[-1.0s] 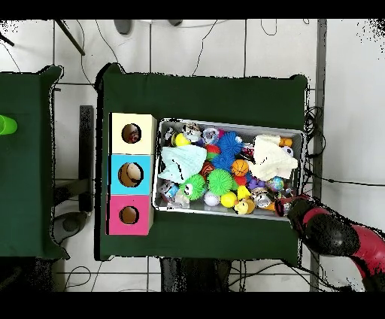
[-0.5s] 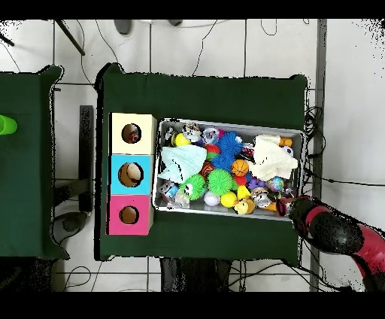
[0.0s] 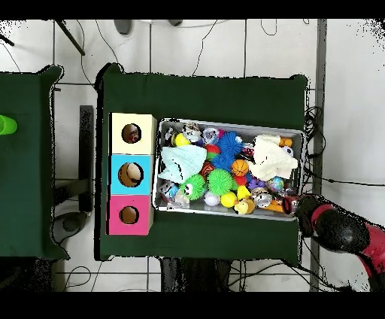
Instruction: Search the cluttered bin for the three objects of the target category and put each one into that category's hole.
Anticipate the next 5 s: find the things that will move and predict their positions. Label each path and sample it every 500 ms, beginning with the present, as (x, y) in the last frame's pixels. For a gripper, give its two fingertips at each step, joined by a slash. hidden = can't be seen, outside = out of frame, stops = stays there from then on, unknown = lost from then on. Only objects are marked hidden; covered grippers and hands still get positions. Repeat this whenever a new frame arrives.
gripper: (277, 192)/(287, 190) (282, 192)/(293, 190) (286, 193)/(296, 191) (286, 193)/(297, 191) (287, 193)/(298, 190) (284, 193)/(295, 190) (279, 191)/(290, 188) (273, 188)/(284, 185) (271, 192)/(281, 190) (269, 194)/(280, 192) (272, 191)/(282, 189)

